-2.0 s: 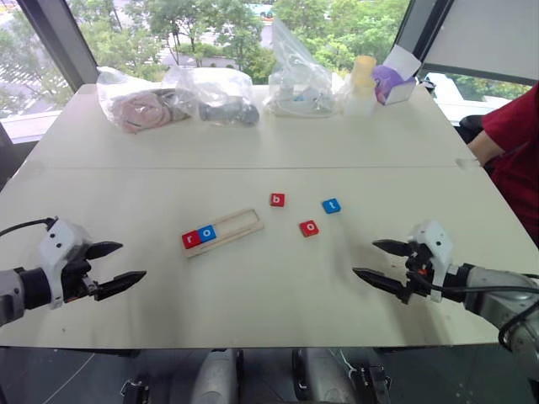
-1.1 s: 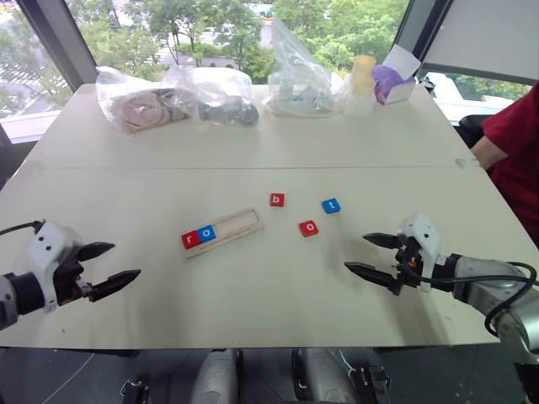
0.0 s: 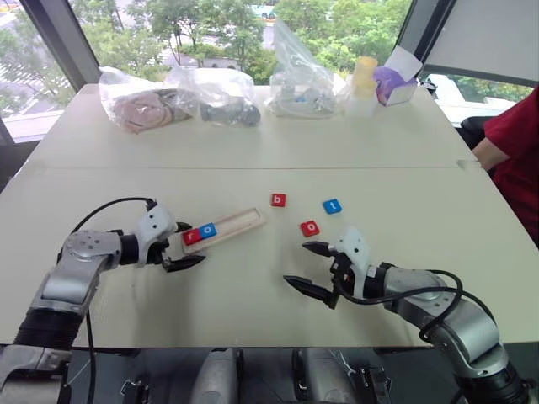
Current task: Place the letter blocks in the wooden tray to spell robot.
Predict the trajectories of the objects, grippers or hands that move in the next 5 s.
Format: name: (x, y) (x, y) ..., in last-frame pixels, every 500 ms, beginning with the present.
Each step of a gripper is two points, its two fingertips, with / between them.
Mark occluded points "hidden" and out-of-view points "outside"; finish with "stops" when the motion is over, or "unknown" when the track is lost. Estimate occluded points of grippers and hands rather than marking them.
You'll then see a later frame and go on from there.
wooden tray: (223, 231) (227, 237) (255, 245) (256, 246) (257, 248) (251, 248) (249, 249) (255, 247) stops
red letter r block: (192, 237) (196, 242) (225, 242) (225, 244) (226, 245) (220, 246) (219, 246) (224, 245) stops
blue letter o block: (207, 231) (212, 237) (242, 242) (242, 243) (243, 245) (237, 245) (235, 246) (241, 245) stops
red letter b block: (277, 199) (277, 199) (275, 199) (275, 199) (275, 199) (268, 200) (279, 201) (346, 214) (348, 244) stops
left gripper: (193, 226)/(206, 257) (197, 229)/(205, 258) (230, 230)/(228, 261) (217, 219)/(220, 253) (204, 208)/(212, 245) (198, 200)/(214, 236) (208, 196)/(224, 231) (243, 205)/(253, 244) (243, 211)/(249, 249) (231, 216)/(232, 256) (236, 234)/(237, 278)
right gripper: (302, 245)/(283, 277) (320, 237)/(298, 265) (360, 227)/(333, 247) (322, 208)/(298, 228) (285, 189)/(264, 208) (272, 186)/(251, 202) (283, 195)/(269, 203) (342, 205)/(327, 214) (355, 230)/(327, 239) (356, 215)/(336, 244) (359, 234)/(350, 264)

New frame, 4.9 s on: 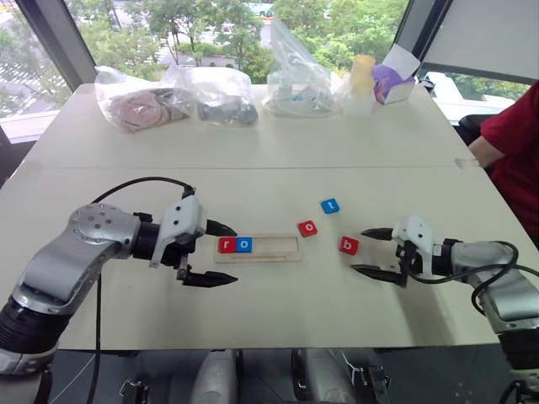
red letter b block: (349, 246) (349, 244) (292, 210) (266, 233) (261, 243) stops
red letter o block: (307, 228) (307, 228) (306, 228) hidden hidden hidden (306, 227) (306, 227) (310, 228) (342, 231) (364, 238)
left gripper: (237, 235)/(238, 279) (228, 233)/(230, 276) (190, 221)/(197, 260) (182, 229)/(191, 267) (183, 231)/(193, 270) (183, 230)/(193, 268) (207, 217)/(218, 256) (225, 205)/(236, 243) (225, 205)/(236, 242) (241, 209)/(251, 248) (248, 210)/(256, 248)
right gripper: (360, 233)/(351, 266) (351, 235)/(345, 254) (292, 202)/(287, 219) (265, 223)/(261, 242) (261, 233)/(258, 250) (256, 226)/(254, 260) (299, 212)/(282, 237) (316, 211)/(293, 229) (315, 217)/(299, 230) (348, 226)/(332, 232) (373, 230)/(343, 233)

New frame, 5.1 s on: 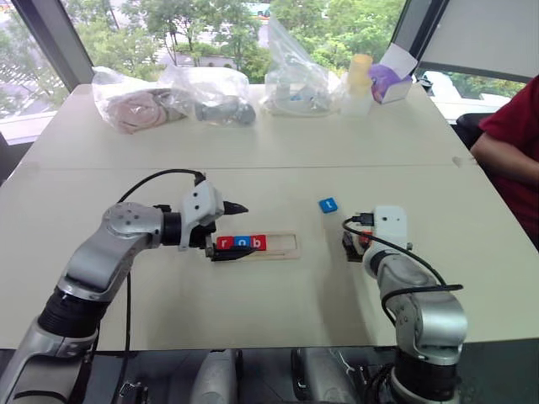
red letter o block: (367, 239) (369, 240) (369, 240) (349, 230) (288, 235) (276, 242) (275, 242) (276, 246) (278, 245) (277, 245) (275, 240)
left gripper: (249, 210)/(257, 248) (235, 213)/(237, 256) (227, 219)/(232, 260) (196, 205)/(207, 242) (198, 222)/(210, 261) (195, 219)/(210, 256) (196, 216)/(213, 252) (197, 215)/(214, 250) (201, 215)/(216, 252) (201, 214)/(216, 249) (206, 212)/(220, 248)
right gripper: (377, 231)/(344, 233) (387, 202)/(369, 231) (371, 221)/(365, 253) (349, 221)/(346, 239) (287, 226)/(285, 244) (275, 232)/(274, 251) (274, 231)/(271, 251) (275, 221)/(273, 259) (283, 216)/(280, 254) (286, 219)/(281, 256) (294, 210)/(286, 242)

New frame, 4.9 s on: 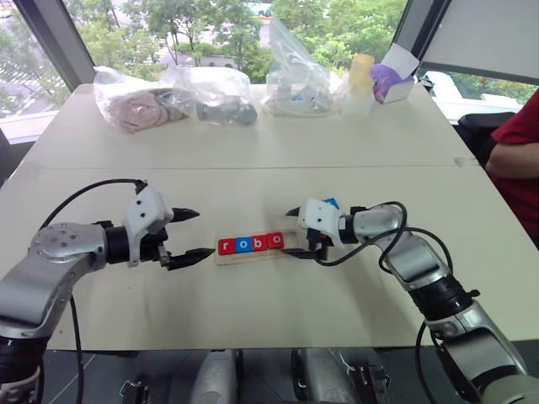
blue letter t block: (329, 205) (329, 205) (329, 207) (341, 211) (355, 228) (361, 232) (361, 232) (348, 226) (305, 233) (292, 237) (289, 239)
left gripper: (200, 214)/(215, 249) (231, 207)/(243, 244) (251, 199)/(262, 237) (254, 201)/(263, 240) (262, 205)/(270, 246) (240, 210)/(246, 251) (231, 215)/(238, 258) (214, 219)/(221, 260) (202, 221)/(211, 261) stops
right gripper: (286, 214)/(280, 250) (328, 193)/(306, 212) (334, 197)/(310, 209) (348, 206)/(329, 213) (367, 222)/(340, 225) (364, 207)/(342, 228) (366, 214)/(353, 243) (349, 218)/(343, 236) (304, 225)/(303, 243) (290, 228)/(291, 246) (286, 230)/(286, 248)

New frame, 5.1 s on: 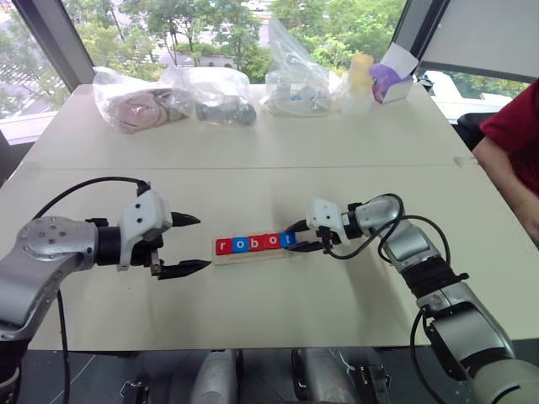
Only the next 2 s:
left gripper: (201, 221)/(211, 262) (199, 221)/(210, 261) (190, 226)/(204, 263) stops
right gripper: (285, 231)/(285, 248) (291, 211)/(291, 250) (304, 212)/(296, 247) (296, 213)/(288, 248) (294, 211)/(288, 247)

